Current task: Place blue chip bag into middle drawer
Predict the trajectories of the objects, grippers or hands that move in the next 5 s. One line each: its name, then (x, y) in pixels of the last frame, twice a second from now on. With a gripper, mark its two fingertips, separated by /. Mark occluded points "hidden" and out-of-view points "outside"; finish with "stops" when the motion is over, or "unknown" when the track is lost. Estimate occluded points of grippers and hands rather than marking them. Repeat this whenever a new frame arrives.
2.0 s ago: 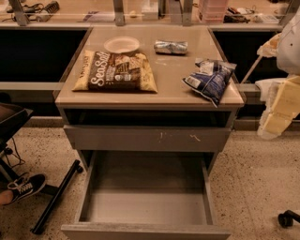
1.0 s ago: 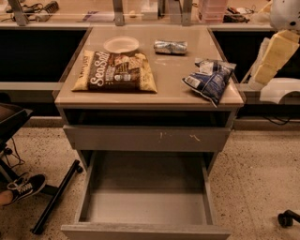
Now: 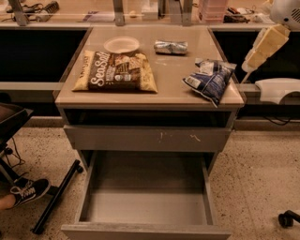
blue chip bag: (210, 81) (210, 81) (210, 81) (210, 81) (210, 81) (210, 82) (210, 83) (209, 82) (226, 85) (251, 90) (276, 95)
robot gripper with yellow fingers: (247, 70)/(248, 60) (241, 69)/(243, 60) (233, 78)/(233, 69) (225, 79)/(225, 70) (217, 80)/(217, 70) (212, 95)/(212, 80) (209, 99)/(209, 83) (207, 98)/(208, 87) (224, 100)/(225, 91) (250, 104)/(251, 95) (277, 107)/(277, 99)

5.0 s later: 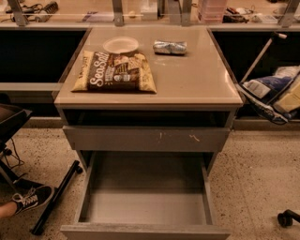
blue chip bag: (276, 95) (275, 108) (273, 120) (263, 140) (252, 151) (221, 166) (187, 178) (174, 179) (172, 178) (172, 181) (172, 185)
robot gripper with yellow fingers: (277, 107)/(277, 99) (274, 120)/(275, 112) (271, 133)/(272, 125) (256, 152)/(257, 144) (242, 161)/(243, 154) (212, 176)/(213, 169) (180, 187)/(180, 180) (166, 187)/(167, 181) (165, 186)/(165, 180) (165, 188)/(166, 183) (165, 191)/(166, 185)

